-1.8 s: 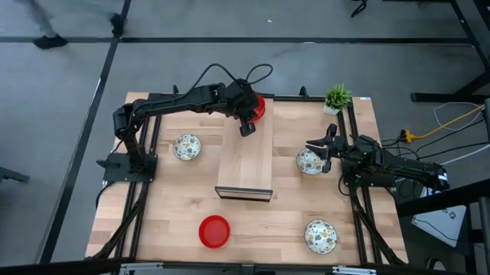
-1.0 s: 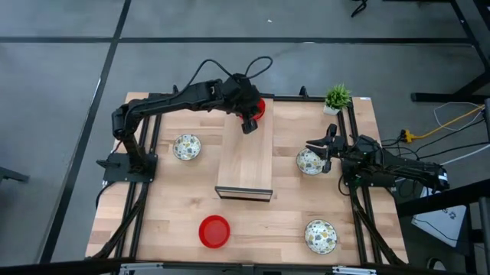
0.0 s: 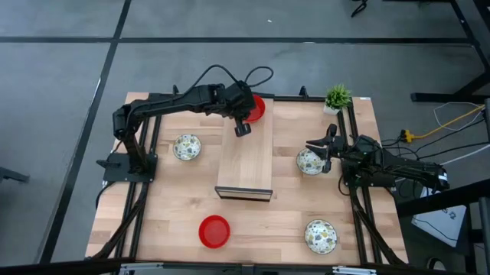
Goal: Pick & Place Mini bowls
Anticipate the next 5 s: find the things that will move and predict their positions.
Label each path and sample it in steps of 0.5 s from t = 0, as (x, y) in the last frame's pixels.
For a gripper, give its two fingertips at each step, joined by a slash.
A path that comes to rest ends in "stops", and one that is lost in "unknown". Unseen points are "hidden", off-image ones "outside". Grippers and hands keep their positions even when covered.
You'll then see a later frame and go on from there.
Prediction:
robot's left gripper: (250, 114)/(250, 114) (252, 119)/(253, 119) (247, 167)/(247, 167) (216, 230)/(216, 230) (195, 259)/(194, 260) (202, 268)/(196, 273) (205, 258)/(200, 265) (211, 248)/(206, 254) (208, 241)/(204, 246) stops

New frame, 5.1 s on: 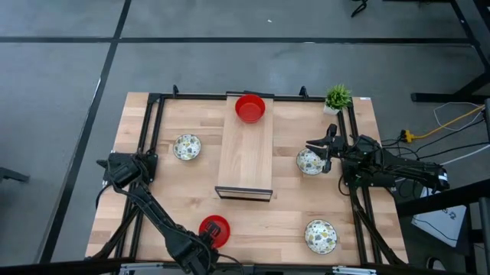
red mini bowl: (214, 231) (215, 232) (214, 234) (210, 239) (210, 221) (222, 188) (238, 156) (249, 120) (257, 86) (264, 81) (252, 85)
robot's left gripper: (210, 243)/(207, 247) (209, 245)/(208, 245) (208, 249)/(207, 249) (200, 254)/(200, 255) (199, 238)/(199, 238) (214, 206)/(214, 206) (237, 179)/(237, 179) (249, 126)/(249, 127) (264, 103)/(264, 103) (272, 91)/(272, 92) (257, 98)/(257, 98)

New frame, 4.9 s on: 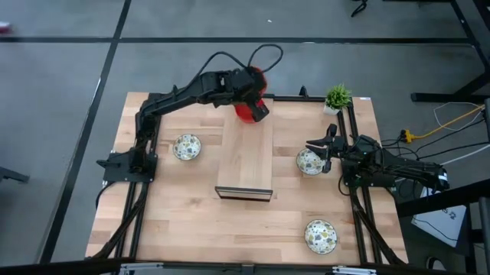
red mini bowl: (253, 82) (249, 93) (250, 98) (251, 101) (251, 103) (250, 105) (247, 108) stops
robot's left gripper: (259, 96)/(259, 96) (257, 101)/(257, 102) (257, 109)/(257, 109) (253, 111)/(253, 111) (254, 113)/(254, 113) (253, 113)/(254, 113) (250, 113)/(251, 115) (251, 112)/(252, 116) (251, 111)/(252, 113) (253, 106)/(253, 108) (250, 115)/(250, 115)

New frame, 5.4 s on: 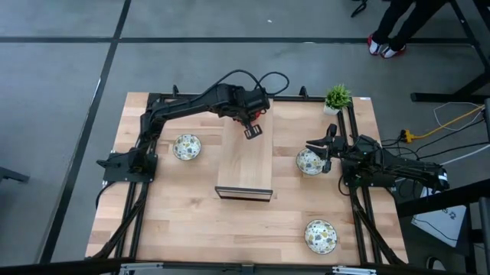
robot's left gripper: (251, 116)/(251, 116) (252, 119)/(252, 119) (242, 132)/(242, 132) (236, 178)/(236, 178) (224, 203)/(224, 203) (193, 191)/(193, 191) (176, 168)/(176, 168) (172, 157)/(174, 162) (181, 158)/(182, 166) (180, 159)/(181, 165) (187, 157)/(188, 164)

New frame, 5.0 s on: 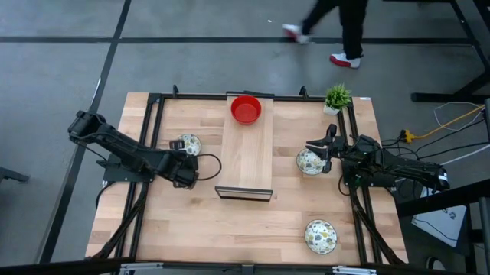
patterned white mini bowl: (187, 147) (187, 147) (187, 147) (187, 148) (187, 149) (188, 150) (193, 144) (205, 143) (224, 145) (232, 143) (239, 144)
robot's left gripper: (187, 157)/(188, 164) (188, 154)/(189, 161) (190, 154)/(191, 161) (189, 157)/(190, 162) (189, 161)/(189, 161) (191, 163)/(191, 164) (193, 160)/(193, 160) (205, 158)/(205, 158) (225, 162)/(225, 162) (232, 160)/(232, 160) (234, 157)/(234, 157)

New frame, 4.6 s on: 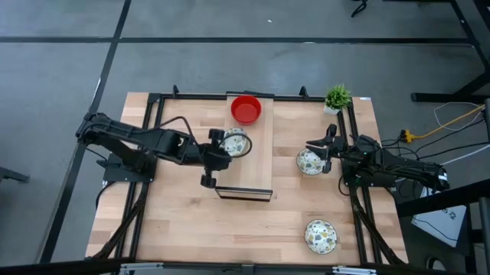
patterned white mini bowl: (233, 143) (241, 144) (245, 149) (248, 151) (249, 153) (247, 158) stops
robot's left gripper: (232, 159)/(232, 159) (236, 161)/(236, 161) (237, 165)/(237, 165) (240, 167)/(240, 167) (241, 169)/(241, 169) (237, 172)/(237, 172) (239, 176)/(238, 178) (242, 170)/(242, 173) (244, 175)/(243, 178) (238, 174)/(237, 177) (225, 176)/(224, 178)

